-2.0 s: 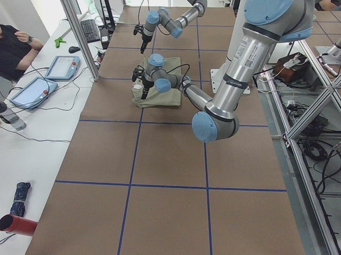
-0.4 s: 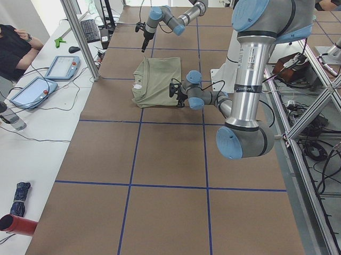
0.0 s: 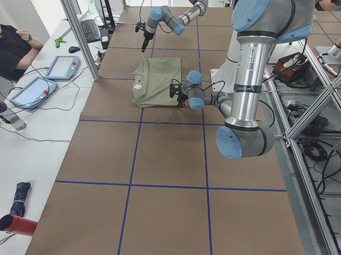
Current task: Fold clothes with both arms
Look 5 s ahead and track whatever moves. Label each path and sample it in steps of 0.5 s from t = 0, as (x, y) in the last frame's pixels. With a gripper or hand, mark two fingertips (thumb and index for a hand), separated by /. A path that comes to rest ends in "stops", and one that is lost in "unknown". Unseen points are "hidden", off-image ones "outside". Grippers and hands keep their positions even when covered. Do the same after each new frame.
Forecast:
olive green shirt: (158, 83) (158, 83) (155, 87) (149, 92) (142, 96) (139, 98) (136, 100) stops
person's hand with wristwatch: (18, 31)/(15, 32) (19, 31)/(16, 32) (18, 32)/(16, 34) (18, 33)/(16, 35) (18, 33)/(15, 35) (18, 33)/(15, 36) (17, 34)/(15, 36) (19, 23)/(16, 22) (18, 12)/(16, 8) (14, 13)/(10, 10) (7, 18)/(3, 14)
robot's left gripper: (178, 107)/(178, 101) (178, 105)/(178, 105) (168, 112)/(168, 112) (135, 120)/(135, 120) (107, 121)/(107, 121) (102, 118)/(103, 116) (108, 114)/(115, 105) stops
robot's right gripper: (143, 52)/(146, 46) (143, 52)/(146, 46) (143, 52)/(146, 46) (143, 53)/(146, 46) (144, 53)/(147, 47) (145, 57)/(149, 51) (141, 71)/(146, 66) (146, 79)/(149, 75) (148, 81)/(150, 77) (149, 81)/(150, 78) (149, 80)/(149, 80)

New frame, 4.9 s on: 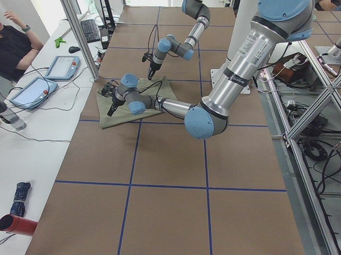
olive green shirt: (134, 101) (134, 101) (134, 101) (134, 101) (134, 101) (134, 101) (137, 100) (146, 93) (155, 87) (158, 84) (158, 84)
person's hand with wristwatch: (7, 17)/(4, 14) (5, 19)/(2, 15) (3, 21)/(1, 17) (2, 23)/(0, 19) stops
robot's right gripper: (149, 80)/(149, 80) (149, 79)/(149, 79) (148, 81)/(150, 78) (149, 81)/(150, 78) (149, 79)/(149, 79) (149, 79)/(149, 79) (154, 74)/(154, 74) (171, 67)/(171, 67) (179, 67)/(179, 65) (182, 71)/(181, 64) (184, 77)/(182, 69)

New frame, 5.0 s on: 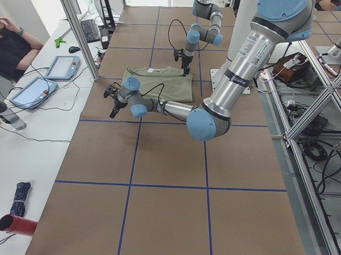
robot's left gripper: (112, 117)/(118, 107) (112, 117)/(118, 107) (112, 117)/(118, 107) (112, 117)/(119, 107) (113, 116)/(119, 106) (134, 107)/(138, 96) (172, 98)/(172, 86) (190, 99)/(187, 88) (193, 98)/(190, 88) (193, 96)/(190, 89) (191, 92)/(191, 92)
robot's right gripper: (184, 77)/(182, 69) (183, 75)/(182, 72) (183, 72)/(183, 72) (184, 66)/(184, 66) (184, 67)/(183, 63) (180, 65)/(181, 60) (179, 60)/(182, 57) stops

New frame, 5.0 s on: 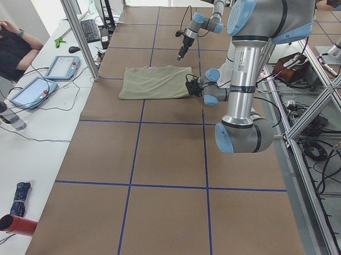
olive green shirt: (158, 83) (158, 83) (158, 83) (158, 83) (159, 82) (162, 81) (166, 79) (165, 80) stops
robot's left gripper: (191, 92)/(191, 92) (191, 91)/(191, 91) (191, 91)/(191, 91) (191, 91)/(191, 91) (191, 92)/(191, 91) (191, 90)/(191, 89) (199, 73)/(199, 72) (200, 69)/(200, 68) (178, 71)/(178, 71) (159, 80)/(159, 79) (153, 86)/(153, 86)
robot's right gripper: (178, 61)/(182, 59) (183, 68)/(188, 65) (184, 72)/(189, 69) (184, 74)/(188, 71) (184, 74)/(186, 73) (185, 71)/(185, 71) (195, 59)/(195, 58) (193, 54)/(193, 54) (175, 57)/(176, 57) (165, 64)/(165, 63) (160, 66)/(161, 66)

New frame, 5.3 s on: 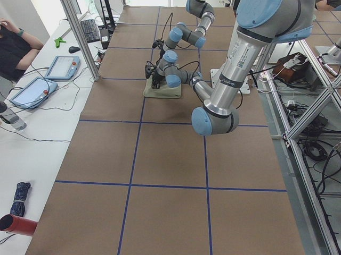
robot's left gripper: (152, 88)/(152, 87) (152, 88)/(152, 88) (148, 90)/(149, 82) (145, 91)/(147, 80) (145, 91)/(147, 80) (145, 91)/(147, 81) (146, 93)/(148, 82) stops
robot's right gripper: (157, 68)/(158, 68) (155, 69)/(155, 69) (152, 69)/(156, 65) (160, 74)/(164, 67) (163, 77)/(166, 70) (147, 70)/(150, 62) (136, 63)/(140, 55) (140, 70)/(143, 63) (145, 75)/(148, 70) (146, 75)/(148, 71) (144, 74)/(145, 69)

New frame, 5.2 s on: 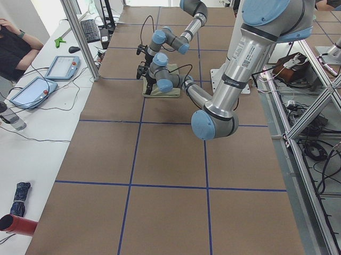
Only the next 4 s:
robot's left gripper: (147, 94)/(148, 83) (147, 94)/(148, 83) (147, 94)/(148, 83) (147, 94)/(148, 83) (147, 94)/(148, 83) (147, 94)/(148, 83) (146, 95)/(145, 84) (143, 92)/(142, 86) (145, 93)/(144, 88)
robot's right gripper: (143, 74)/(145, 69) (143, 73)/(145, 68) (145, 74)/(146, 70) (145, 71)/(145, 71) (143, 67)/(143, 67) (142, 68)/(143, 65) (139, 62)/(141, 56) stops

